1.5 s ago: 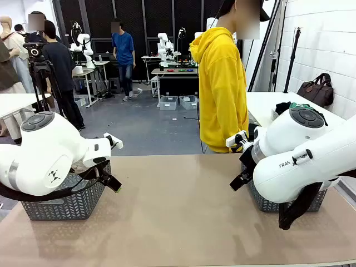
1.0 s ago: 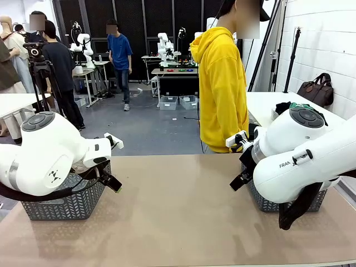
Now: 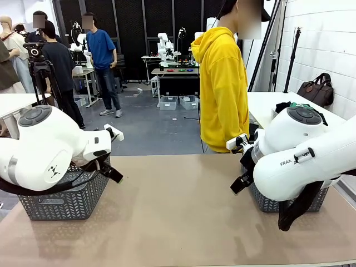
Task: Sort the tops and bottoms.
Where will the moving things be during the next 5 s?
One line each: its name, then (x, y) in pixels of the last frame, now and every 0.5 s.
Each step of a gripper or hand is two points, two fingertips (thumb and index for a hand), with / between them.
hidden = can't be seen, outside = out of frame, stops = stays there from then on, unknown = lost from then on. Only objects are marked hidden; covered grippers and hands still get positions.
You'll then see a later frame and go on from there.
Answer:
white plastic basket: (296, 121) hidden hidden hidden (296, 121) (296, 121) (296, 121) (296, 121) (296, 118) (295, 116) (284, 112)
green drawstring shorts: (299, 112) hidden hidden hidden hidden (299, 112) (299, 112) (299, 112) (298, 109) (297, 106) (286, 101)
navy garment: (284, 110) hidden hidden hidden hidden (284, 110) (284, 110) (284, 110) (283, 108) (282, 105) (274, 102)
navy garment: hidden hidden hidden hidden hidden (307, 122) (307, 122) (307, 122) (306, 120) (306, 117) (296, 113)
black garment: (314, 116) hidden hidden hidden hidden (314, 116) (314, 116) (314, 116) (313, 113) (312, 111) (303, 105)
hand on the left: outside outside outside outside outside outside (249, 155)/(246, 160) (305, 123)/(308, 130) (306, 120)/(309, 126) (307, 117)/(309, 122) (294, 111)/(295, 117)
robot's left gripper: (120, 182)/(103, 171) (121, 155)/(104, 141) (122, 157)/(105, 142) (123, 149)/(106, 134) (98, 124)/(81, 108) (30, 126)/(8, 116) (11, 136)/outside outside outside stops
robot's right gripper: (253, 181)/(235, 193) (268, 194)/(247, 204) (263, 190)/(242, 201) (259, 183)/(238, 194) (279, 113)/(255, 122) outside outside outside outside stops

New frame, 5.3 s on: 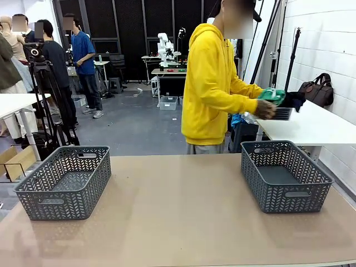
white plastic basket: (268, 108) (224, 117) (179, 126) (178, 134) (178, 141) (176, 150) (175, 157) (174, 153) (173, 120) (171, 127) (166, 130)
green drawstring shorts: (271, 97) (215, 103) (179, 110) (178, 124) (177, 138) (174, 156) (170, 173) (167, 187) stops
navy garment: (264, 99) (218, 103) (187, 110) (186, 120) (186, 130) (183, 144) (185, 165) (186, 181) stops
navy garment: (283, 108) (221, 118) (174, 129) (171, 144) (169, 160) (166, 174) (169, 166) (172, 159) stops
black garment: (291, 100) (235, 111) (184, 122) (184, 140) (184, 158) (183, 175) hidden hidden hidden hidden hidden
hand on the left: (274, 106)/(275, 112) (196, 112)/(195, 119) (150, 118)/(149, 126) (147, 126)/(147, 133) (144, 133)/(145, 141) (139, 144)/(141, 151) (136, 159)/(134, 163) (134, 159)/(131, 161) (137, 112)/(137, 119) (142, 120)/(134, 124) (137, 120)/(131, 125)
hand on the right: (265, 91)/(269, 96) (240, 101)/(244, 106) (209, 116)/(214, 122) (210, 125)/(214, 133) (211, 135)/(215, 144) (213, 148)/(215, 155) (214, 159)/(217, 163) (214, 156)/(218, 158) (213, 107)/(213, 116) (203, 112)/(208, 118) (197, 116)/(202, 119)

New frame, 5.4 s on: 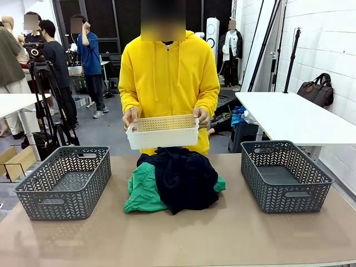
white plastic basket: (162, 132) (164, 131) (188, 126) (181, 127) (174, 128) (187, 126) (243, 116) (257, 116) (271, 116) (280, 116) (280, 116)
hand on the left: (135, 122)/(128, 127) (137, 121)/(131, 126) (156, 119)/(154, 126) (151, 119)/(147, 125) (146, 118)/(140, 124) (156, 116)/(154, 123) (234, 114)/(236, 119) (245, 121)/(246, 126) (256, 128)/(255, 134) (220, 141)/(217, 147) (152, 156)/(149, 161)
hand on the right: (195, 117)/(200, 121) (195, 116)/(200, 120) (209, 116)/(218, 117) (205, 117)/(213, 117) (200, 117)/(207, 117) (207, 115)/(216, 115) (238, 101)/(250, 102) (249, 102)/(259, 102) (259, 103)/(268, 102) (246, 123)/(253, 123) (213, 152)/(218, 157)

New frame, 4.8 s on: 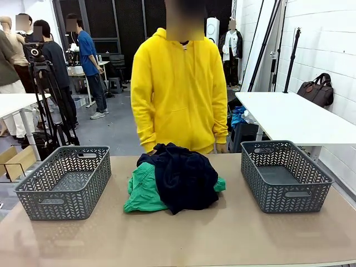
hand on the left: (155, 155)/(152, 160) (148, 157)/(144, 162) (149, 157)/(146, 162) (150, 157)/(147, 162) (151, 157)/(147, 162) (151, 157)/(147, 162) (151, 157)/(147, 162) (151, 157)/(147, 162) (151, 157)/(147, 162) outside outside
hand on the right: (217, 151)/(222, 156) (207, 153)/(211, 158) (209, 154)/(212, 159) (211, 155)/(215, 160) stops
robot's left gripper: outside outside outside (22, 140)/(2, 137) (76, 144)/(64, 138) (93, 152)/(82, 146) (100, 155)/(90, 146) (129, 160)/(121, 149) (141, 169)/(133, 159) (140, 172)/(133, 162) (139, 179)/(134, 169)

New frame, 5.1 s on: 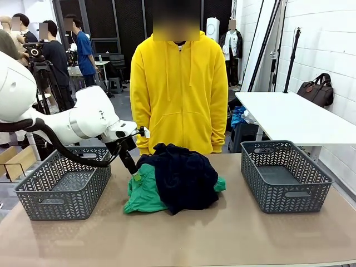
green drawstring shorts: (167, 188) (167, 188) (167, 188) (167, 187) (165, 185) (160, 176) (154, 166) (158, 143) (166, 111) (171, 97) (170, 101)
navy garment: (186, 181) (186, 181) (186, 181) (186, 181) (185, 181) (182, 179) (175, 170) (189, 176) (217, 192) stops
navy garment: (171, 159) (171, 159) (171, 159) (171, 159) (171, 158) (171, 157) (170, 156) (172, 159) (175, 165) stops
robot's left gripper: (139, 180)/(133, 170) (139, 184)/(134, 175) (139, 184)/(136, 179) (139, 182)/(139, 181) (138, 177)/(138, 177) (135, 152)/(135, 152) (134, 112)/(134, 112) (142, 76)/(141, 76) (148, 31)/(148, 31) (151, 8)/(151, 8) (152, 10)/(151, 9)

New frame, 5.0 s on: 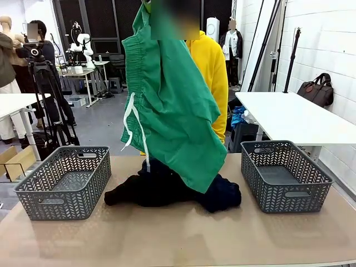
green drawstring shorts: (170, 101) (170, 98) (171, 99) (171, 99) (171, 99) (171, 99) (193, 103) (231, 110) (260, 100) (235, 93) (246, 87)
hand on the left: outside outside outside outside (140, 159)/(136, 164) (140, 158)/(136, 163) (144, 157)/(140, 162) (150, 156)/(147, 161) stops
hand on the right: outside outside outside (245, 129)/(254, 132) (254, 117)/(266, 118) (252, 117)/(263, 119) outside outside outside (256, 118)/(267, 121) outside
robot's left gripper: (152, 10)/(151, 9) (152, 10)/(151, 10) (152, 10)/(151, 9) (152, 10)/(151, 9) (152, 10)/(151, 9) (152, 10)/(152, 9) (154, 11)/(154, 10) (228, 19)/(228, 19) (244, 16)/(244, 15) (241, 16)/(241, 16) (243, 5)/(243, 5)

